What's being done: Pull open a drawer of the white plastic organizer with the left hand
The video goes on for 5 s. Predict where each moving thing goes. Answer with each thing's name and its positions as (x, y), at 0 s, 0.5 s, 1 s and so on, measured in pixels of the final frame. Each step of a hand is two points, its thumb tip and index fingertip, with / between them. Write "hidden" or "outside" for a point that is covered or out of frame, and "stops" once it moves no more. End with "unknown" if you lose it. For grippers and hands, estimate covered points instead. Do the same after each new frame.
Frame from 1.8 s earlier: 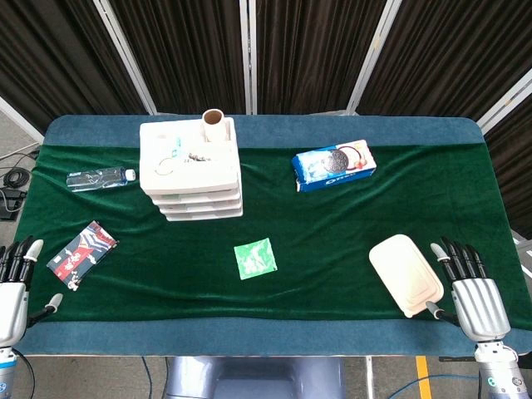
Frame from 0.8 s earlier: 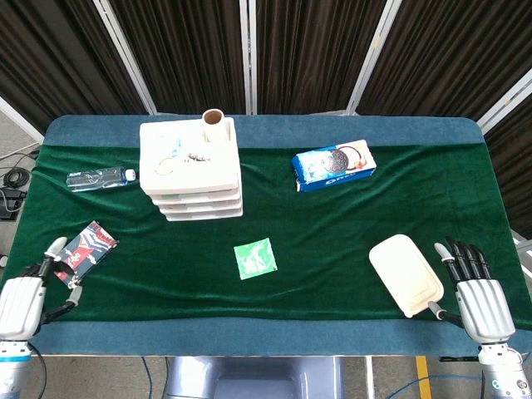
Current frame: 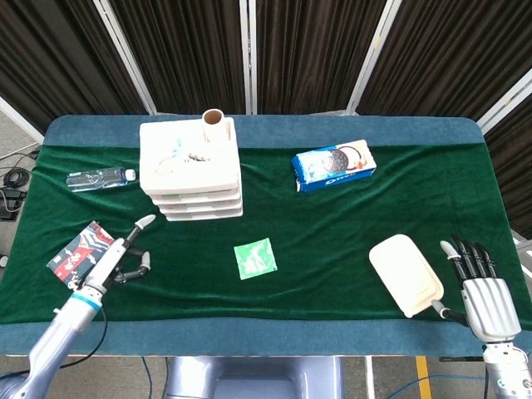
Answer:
translucent white plastic drawer: (193, 172) (193, 172) (193, 172) (193, 172) (193, 172) (193, 172) (193, 172) (193, 172) (193, 172) (196, 176) (196, 182)
left robot hand: (147, 254)/(154, 216) (171, 237)/(175, 204) (184, 233)/(187, 200) (195, 229)/(198, 198) (201, 230)/(205, 197) (205, 231)/(209, 197) (206, 232)/(211, 199) (204, 233)/(209, 201) (203, 229)/(207, 197) (208, 230)/(212, 200) (207, 236)/(213, 206)

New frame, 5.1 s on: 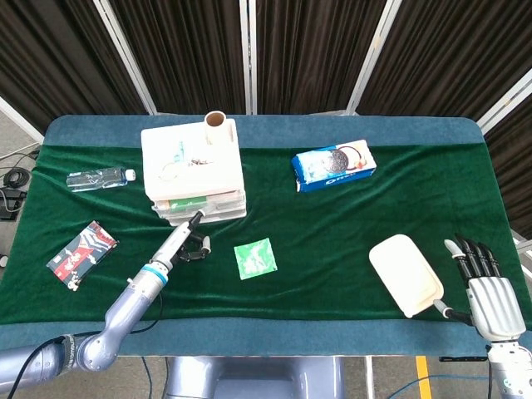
translucent white plastic drawer: (196, 184) (196, 184) (196, 184) (196, 184) (196, 184) (196, 184) (196, 184) (196, 184) (196, 184) (197, 190) (199, 199)
left robot hand: (207, 238)/(214, 207) (209, 244)/(220, 216) (197, 247)/(214, 227) (177, 239)/(189, 206) (170, 229)/(178, 200) (177, 227)/(186, 201) (182, 226)/(191, 202) (185, 225)/(193, 201) (184, 225)/(192, 204) (188, 228)/(192, 209) (192, 237)/(198, 219)

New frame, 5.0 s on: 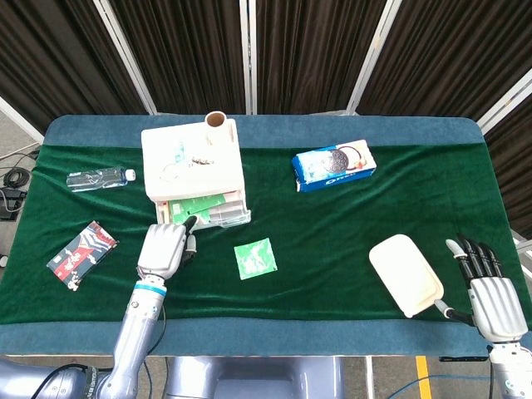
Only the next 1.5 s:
translucent white plastic drawer: (199, 199) (202, 209) (202, 213) (202, 214)
left robot hand: (192, 237)/(198, 219) (197, 247)/(204, 230) (194, 246)/(199, 221) (183, 249)/(191, 212)

